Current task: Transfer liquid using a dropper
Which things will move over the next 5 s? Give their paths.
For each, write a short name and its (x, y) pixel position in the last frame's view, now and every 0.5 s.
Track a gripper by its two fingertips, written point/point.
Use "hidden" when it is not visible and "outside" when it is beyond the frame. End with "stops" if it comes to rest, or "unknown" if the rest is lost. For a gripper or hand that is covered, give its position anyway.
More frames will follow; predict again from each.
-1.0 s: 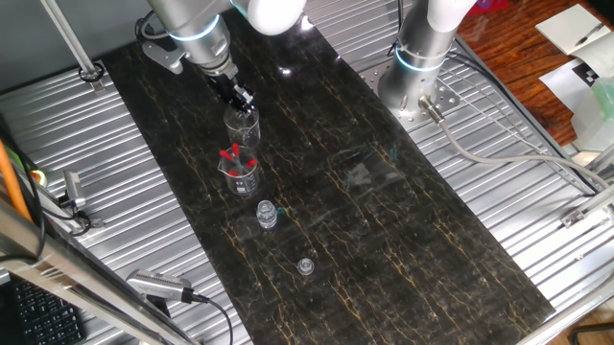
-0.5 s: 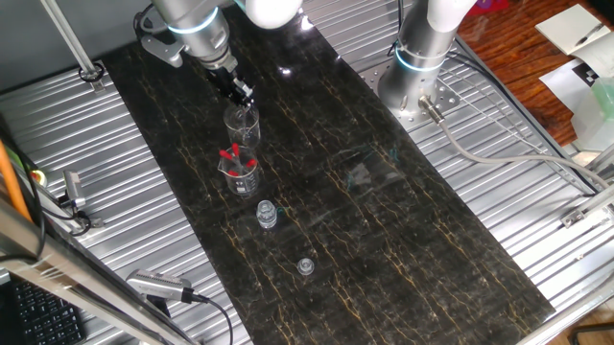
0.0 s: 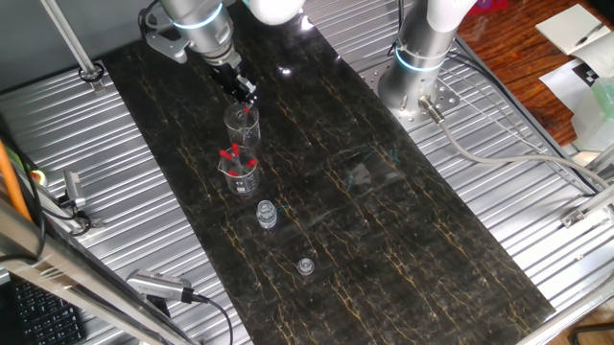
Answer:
glass dropper with red bulb: (245, 123) (245, 123) (245, 123) (245, 122) (245, 121) (245, 120) (244, 116) (241, 108) (239, 99) (237, 99) (237, 106)
gripper: (248, 106)/(242, 103) (249, 107)/(243, 103) (249, 107)/(243, 104) (247, 105)/(245, 105) (246, 104)/(245, 104) (245, 104)/(244, 103) (242, 99)/(242, 99) (239, 90)/(238, 90) (236, 83)/(235, 83) (233, 79)/(233, 79) (231, 89)/(231, 89)

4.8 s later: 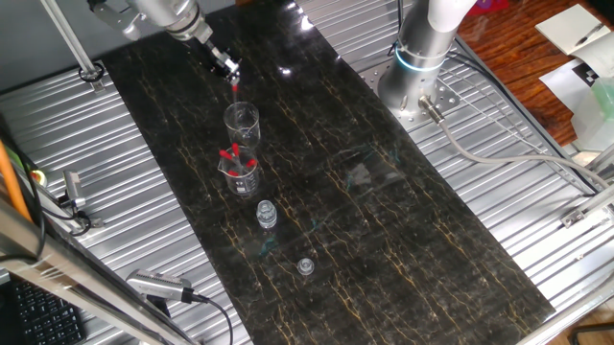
glass dropper with red bulb: (237, 100) (237, 116) (237, 132) (236, 147) (237, 158) (238, 163) stops
gripper: (233, 83)/(232, 83) (232, 100)/(231, 100) (234, 117)/(234, 117) (233, 133)/(232, 132) (235, 145)/(234, 145) (236, 149)/(236, 149) (239, 149)/(239, 148) (241, 151)/(236, 148) (242, 151)/(236, 147) (243, 148)/(237, 143) (245, 141)/(239, 136)

